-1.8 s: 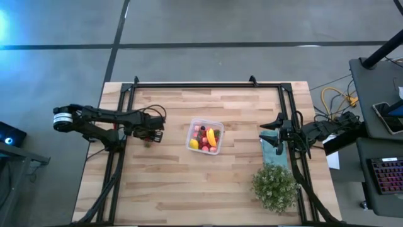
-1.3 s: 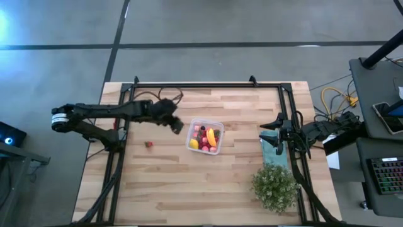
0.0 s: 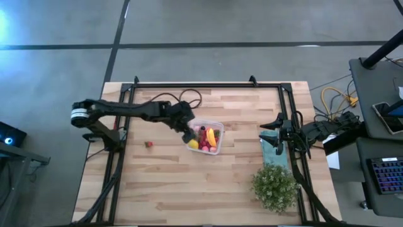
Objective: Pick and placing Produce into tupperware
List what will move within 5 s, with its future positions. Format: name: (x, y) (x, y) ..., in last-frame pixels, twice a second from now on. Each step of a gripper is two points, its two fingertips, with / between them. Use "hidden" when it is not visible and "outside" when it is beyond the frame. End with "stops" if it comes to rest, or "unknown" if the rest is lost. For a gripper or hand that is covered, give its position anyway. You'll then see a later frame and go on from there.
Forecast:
robot's left gripper: (192, 128)/(196, 135) (148, 131)/(154, 140) (145, 138)/(151, 145) (145, 141)/(150, 149) (148, 143)/(151, 147) (163, 137)/(166, 141) (189, 126)/(191, 130) (180, 131)/(178, 139) (182, 132)/(179, 140) stops

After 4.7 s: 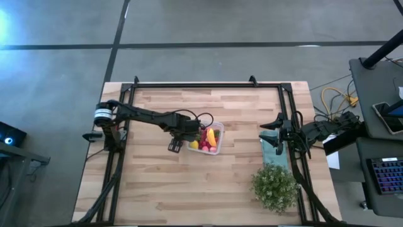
robot's left gripper: (184, 134)/(181, 140) (183, 135)/(181, 140) (183, 135)/(181, 139) (182, 132)/(180, 136) (196, 123)/(195, 128) (206, 127)/(206, 132) (205, 126)/(207, 136) (202, 119)/(205, 130) (189, 120)/(192, 131) (181, 129)/(182, 138) (169, 130)/(166, 138)

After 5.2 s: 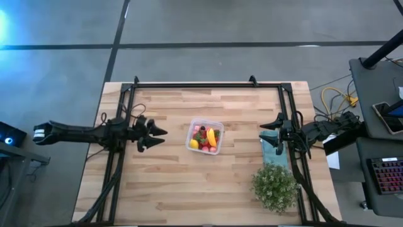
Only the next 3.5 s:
robot's left gripper: (167, 132)/(164, 139) (166, 137)/(165, 144) (165, 141)/(166, 147) (164, 143)/(166, 149) stops

